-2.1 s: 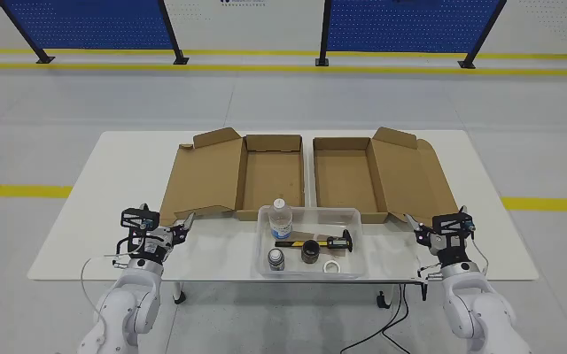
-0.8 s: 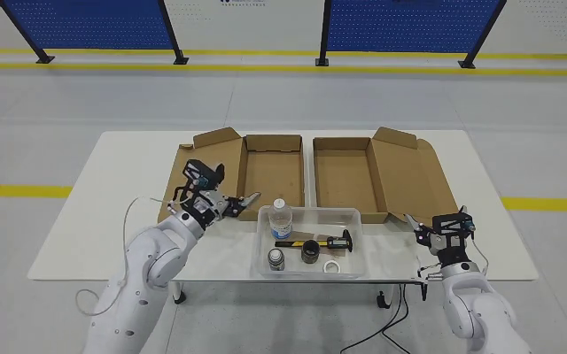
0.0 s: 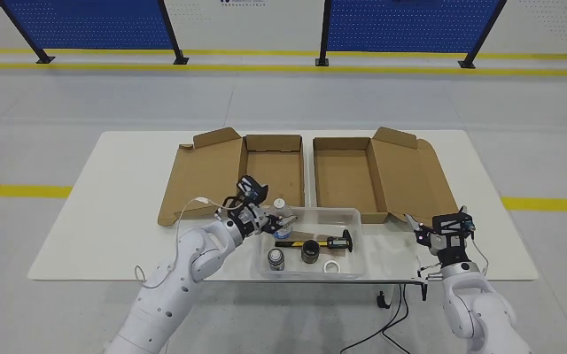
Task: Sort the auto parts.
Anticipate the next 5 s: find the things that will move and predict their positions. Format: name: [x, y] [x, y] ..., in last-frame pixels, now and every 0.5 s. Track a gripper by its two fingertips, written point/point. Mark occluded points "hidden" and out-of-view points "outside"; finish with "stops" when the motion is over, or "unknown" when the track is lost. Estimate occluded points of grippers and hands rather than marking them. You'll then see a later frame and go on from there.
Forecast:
clear plastic water bottle: [281, 220] [283, 224] [284, 222] [291, 208] [293, 204] [287, 193] [268, 171] [263, 169] stops
robot's left gripper: [265, 190]/[297, 223] [279, 199]/[299, 219] [283, 194]/[292, 202] [290, 179]/[299, 189] [301, 200]/[310, 213] [286, 142]/[296, 153] [260, 130]/[271, 136] [265, 147]/[275, 154] [250, 128]/[288, 153] [248, 144]/[289, 174] [264, 195]/[293, 241]

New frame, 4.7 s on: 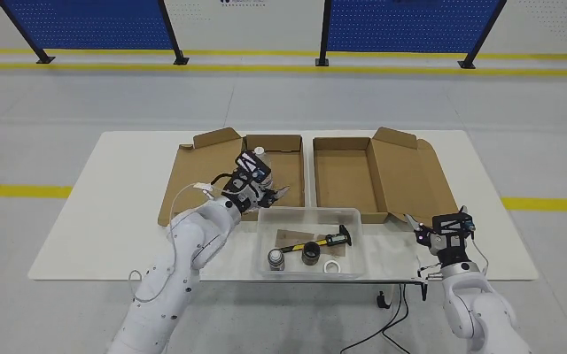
small dark spray can: [276, 260] [276, 260] [276, 260] [276, 260] [276, 260] [276, 260] [276, 260] [276, 260] [277, 260] [280, 256] [283, 247]
robot's left gripper: [250, 157]/[290, 194] [265, 213]/[289, 261] [266, 222]/[289, 270] [271, 235]/[289, 272] [272, 239]/[289, 274] [274, 245]/[285, 268] [273, 249]/[284, 271] [274, 250]/[283, 271] [275, 253]/[284, 272] [275, 247]/[284, 266] [280, 236]/[289, 256]

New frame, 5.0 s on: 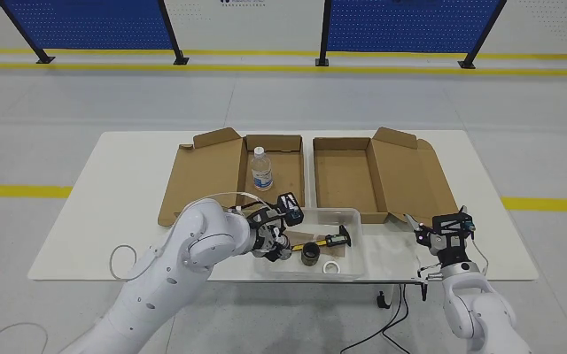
small dark spray can: [283, 247] [275, 224] [266, 203] [259, 184] [255, 187] [252, 190] stops
robot's left gripper: [280, 236]/[289, 256] [279, 227]/[289, 248] [260, 187]/[274, 204] [255, 176]/[268, 189] [251, 174]/[264, 186] [249, 180]/[262, 191] [239, 168]/[270, 195] [255, 180]/[289, 208] [283, 217]/[312, 251] [298, 234]/[311, 250] [303, 240]/[316, 256]

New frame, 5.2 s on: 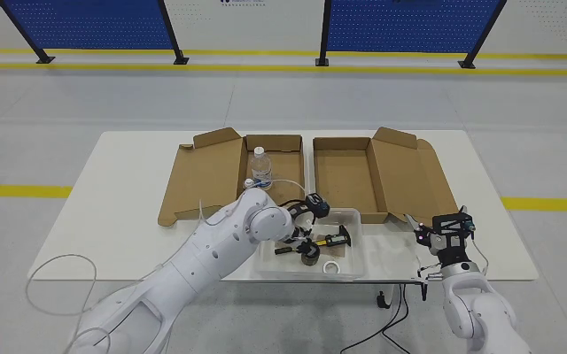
dark cylindrical part: [310, 253] [311, 256] [309, 251] [307, 245] [304, 234] [300, 218] [291, 209] [282, 201] [275, 195] stops
robot's left gripper: [304, 242]/[315, 257] [304, 248]/[313, 260] [310, 250]/[311, 251] [303, 234]/[304, 235] [299, 244]/[299, 245] [295, 214]/[295, 214] [279, 188]/[280, 189] [275, 188]/[276, 188] [270, 192]/[271, 192] [267, 192]/[275, 200] [269, 176]/[288, 194]

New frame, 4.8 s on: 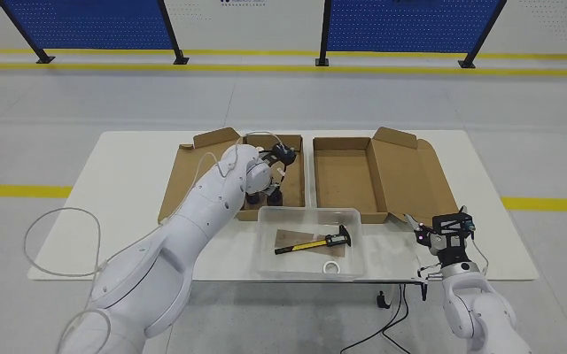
robot's left gripper: [266, 186]/[281, 199] [275, 165]/[304, 193] [241, 164]/[288, 197] [142, 181]/[206, 194] [135, 185]/[199, 196] stops
robot's right gripper: [404, 216]/[461, 209] [404, 216]/[461, 209] [404, 216]/[461, 209] [404, 216]/[461, 209] [399, 211]/[455, 201] [379, 207]/[425, 172] [355, 222]/[381, 176] [337, 234]/[350, 187] [337, 234]/[350, 187] [329, 235]/[334, 182] [333, 253]/[332, 209]

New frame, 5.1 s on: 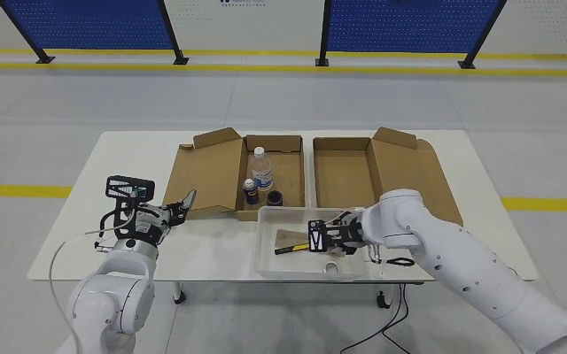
black and yellow caliper: [319, 243] [319, 243] [319, 243] [319, 243] [316, 244] [312, 242] [307, 239] [306, 235] [301, 222] [303, 200] [326, 162]
robot's right gripper: [334, 255]/[332, 218] [338, 249]/[337, 224] [330, 252]/[327, 229] [331, 251]/[327, 230] [329, 251]/[327, 235] [323, 250]/[321, 238] [319, 247]/[317, 234] [317, 242]/[317, 228] [312, 235]/[315, 221] [311, 220]/[316, 208] [323, 177]/[332, 169]

